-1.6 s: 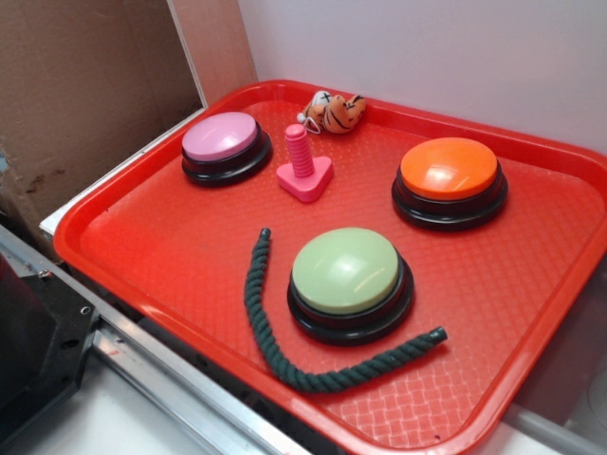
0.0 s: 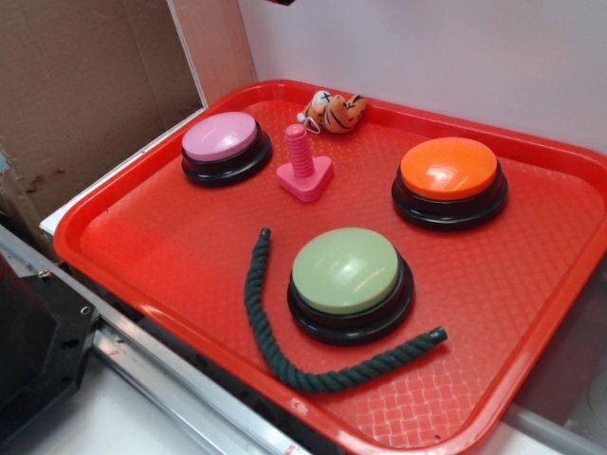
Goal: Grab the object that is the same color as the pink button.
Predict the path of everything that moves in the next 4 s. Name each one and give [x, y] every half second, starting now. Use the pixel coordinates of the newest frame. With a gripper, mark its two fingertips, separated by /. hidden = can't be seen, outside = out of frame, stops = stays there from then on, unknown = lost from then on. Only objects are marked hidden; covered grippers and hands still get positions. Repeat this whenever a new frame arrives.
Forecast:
pink plastic toy bolt: [303, 169] [303, 169] [303, 169] [304, 168] [309, 166] [316, 162] [316, 162] [315, 163] [303, 146]
robot's right gripper: outside/[266, 5] outside/[263, 10] [277, 12]/[328, 39] [237, 73]/[279, 97] [248, 129]/[284, 151] [281, 142]/[315, 169] [295, 131]/[328, 161] [312, 155]/[331, 172] [305, 150]/[322, 164]

